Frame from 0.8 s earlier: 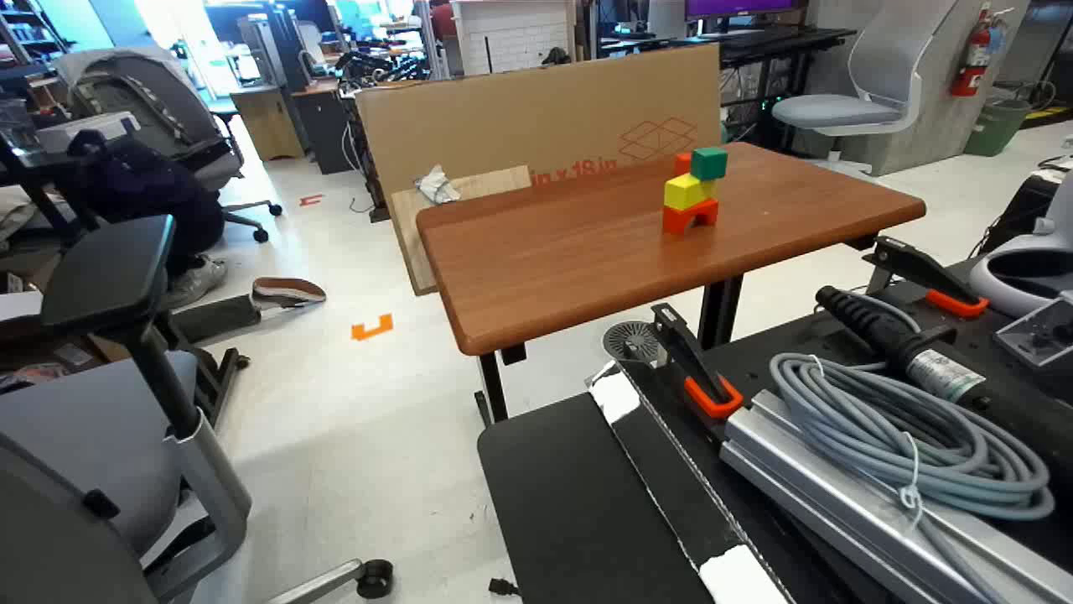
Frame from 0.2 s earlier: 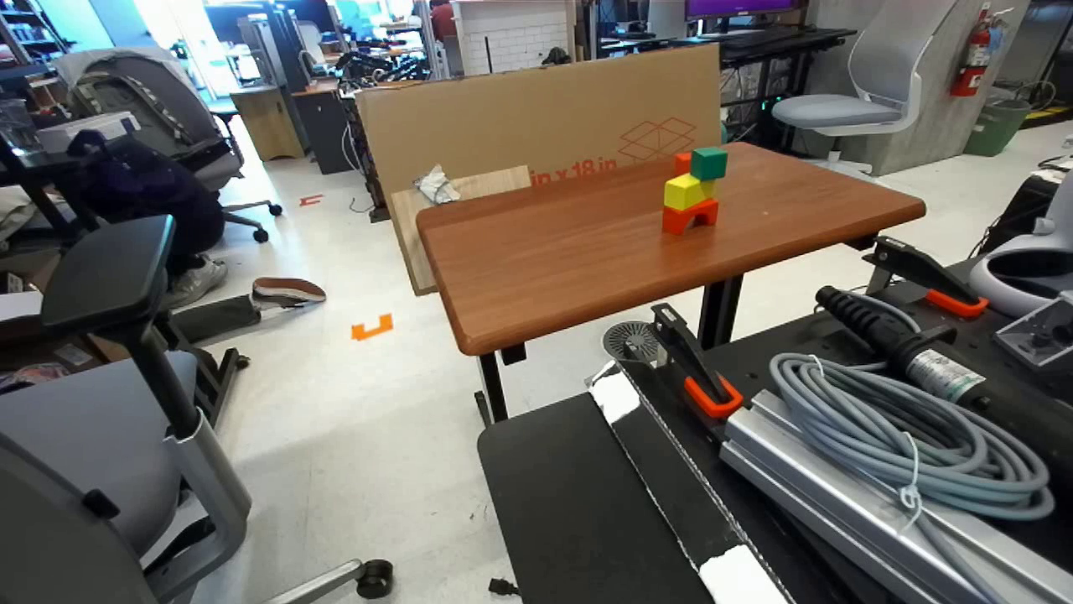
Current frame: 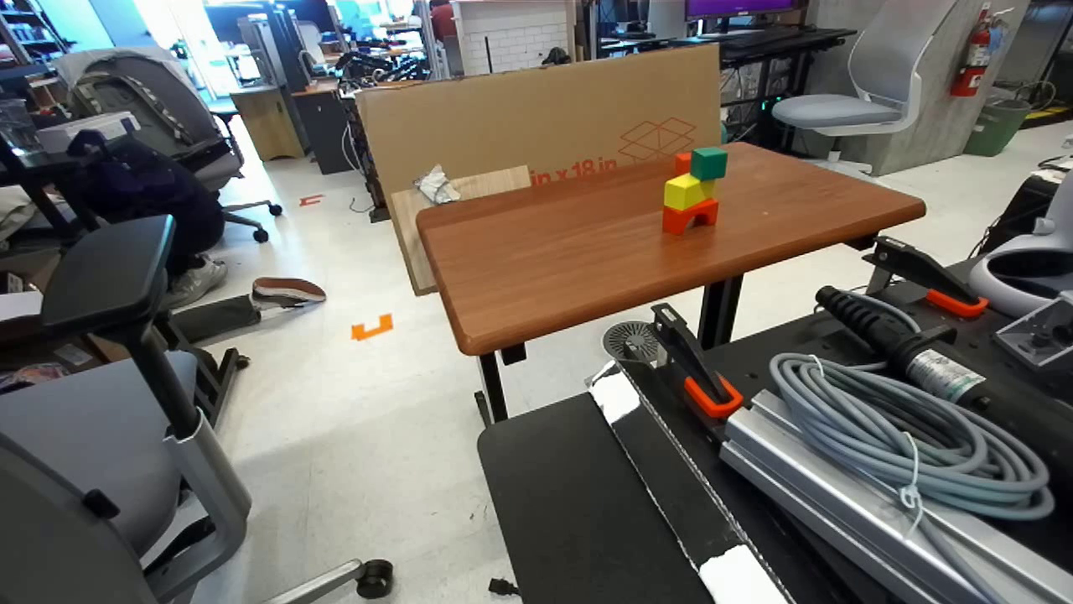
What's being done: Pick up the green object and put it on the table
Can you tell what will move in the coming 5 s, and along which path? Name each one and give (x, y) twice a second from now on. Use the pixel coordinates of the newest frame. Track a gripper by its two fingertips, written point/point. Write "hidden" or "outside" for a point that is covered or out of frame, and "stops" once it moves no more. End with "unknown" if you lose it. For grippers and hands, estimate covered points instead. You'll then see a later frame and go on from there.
green cube block: (709, 163) (709, 163) (709, 163) (709, 163) (709, 163) (709, 163) (710, 158) (713, 146) (715, 134) (696, 136) (674, 150)
gripper: outside outside outside (783, 22)/(693, 29) (795, 66)/(710, 79) (780, 108)/(702, 121) (759, 136)/(687, 150) (732, 153)/(697, 162) (728, 136)/(704, 141) (707, 117)/(686, 123) (681, 148)/(661, 154)

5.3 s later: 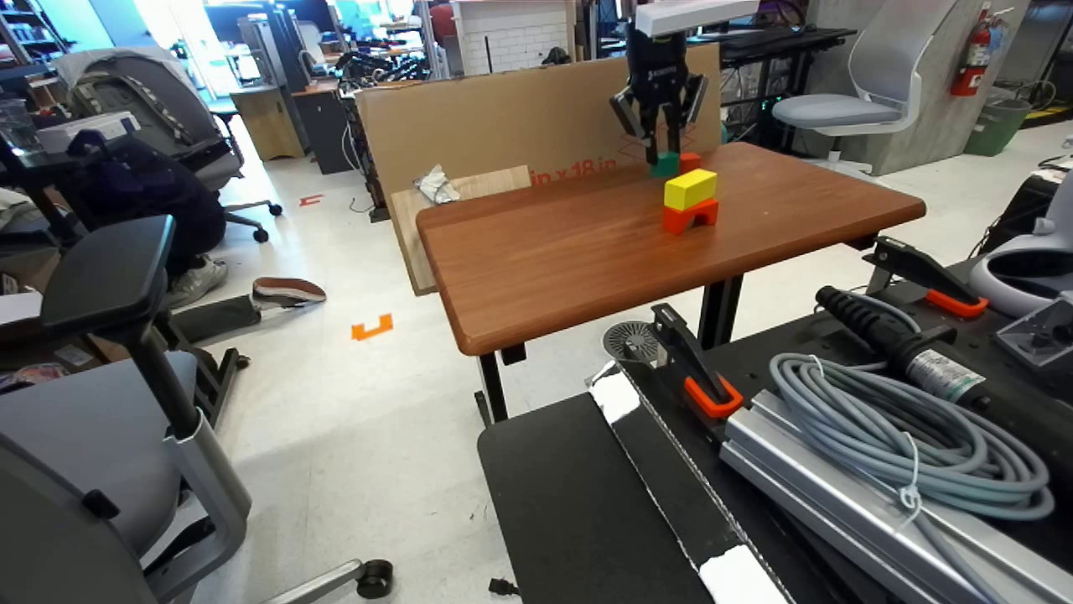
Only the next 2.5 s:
gripper: (673, 159)/(654, 165) (667, 166)/(649, 172) (659, 168)/(641, 174) (663, 165)/(645, 171) (674, 156)/(636, 170) (683, 107)/(630, 121)

